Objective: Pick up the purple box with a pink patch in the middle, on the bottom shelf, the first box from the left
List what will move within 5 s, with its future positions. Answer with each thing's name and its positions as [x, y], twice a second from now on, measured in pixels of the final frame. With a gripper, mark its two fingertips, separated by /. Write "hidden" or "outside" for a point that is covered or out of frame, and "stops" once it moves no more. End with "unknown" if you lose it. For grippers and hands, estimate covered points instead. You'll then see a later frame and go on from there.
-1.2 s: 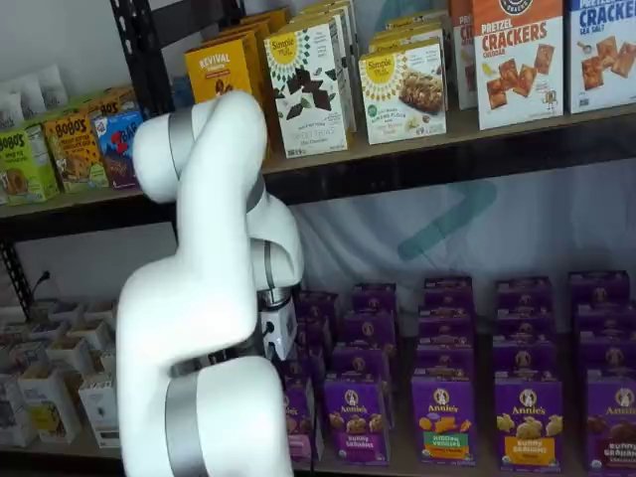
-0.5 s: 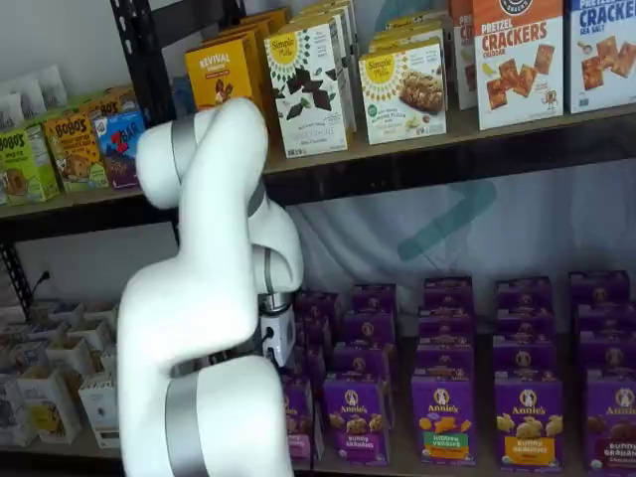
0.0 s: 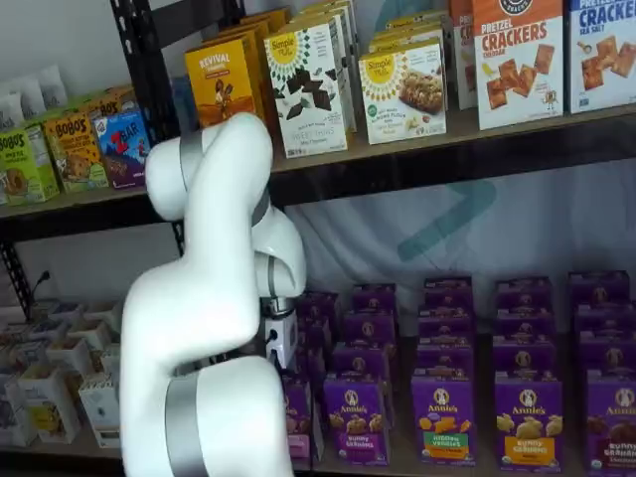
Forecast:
gripper: [279, 394]/[290, 367] [281, 396]/[292, 368] [287, 403]/[298, 376] [290, 407]/[301, 380] [291, 412]/[301, 383] [290, 415]/[300, 386] [290, 415]/[298, 392] [291, 415]/[299, 392] [293, 412]/[298, 397] stops

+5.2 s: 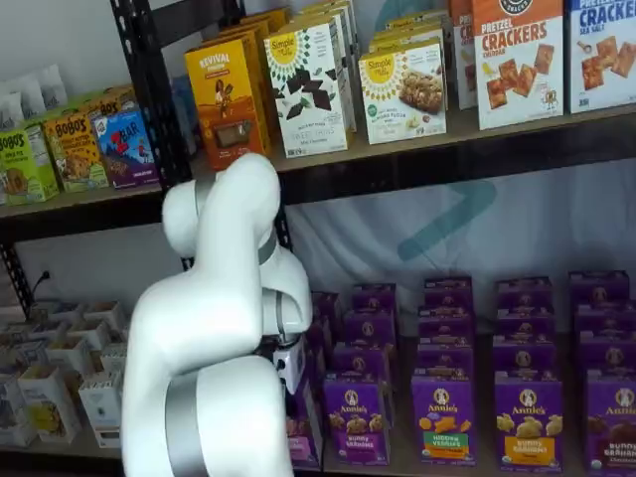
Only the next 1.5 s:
gripper: [293, 410]/[297, 399] [291, 410]/[295, 399] [286, 408]/[290, 396] [284, 402]/[288, 389]

